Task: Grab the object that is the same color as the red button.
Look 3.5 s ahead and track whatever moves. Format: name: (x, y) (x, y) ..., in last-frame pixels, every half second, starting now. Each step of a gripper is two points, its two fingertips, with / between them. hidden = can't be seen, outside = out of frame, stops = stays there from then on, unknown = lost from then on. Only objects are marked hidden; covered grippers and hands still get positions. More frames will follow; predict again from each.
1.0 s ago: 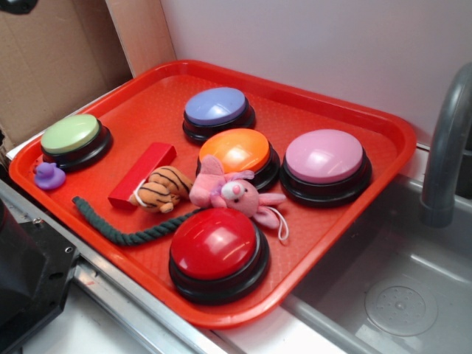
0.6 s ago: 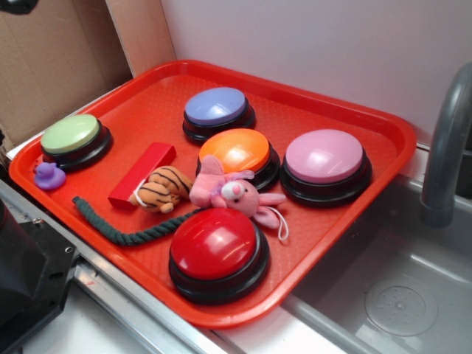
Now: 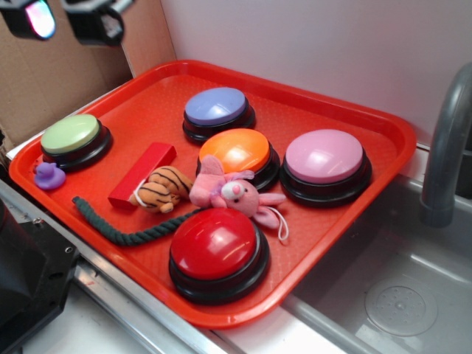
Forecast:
red rectangular block: (142, 176) (142, 176) (142, 176) (142, 176) (142, 176) (139, 176) (125, 167) (97, 110)
robot's right gripper: (53, 45)/(108, 49) (96, 109)/(150, 111) (116, 144)/(167, 145) (128, 158)/(178, 158) (132, 168)/(180, 165) (139, 166)/(173, 164) (131, 152)/(166, 151) (112, 93)/(149, 97)

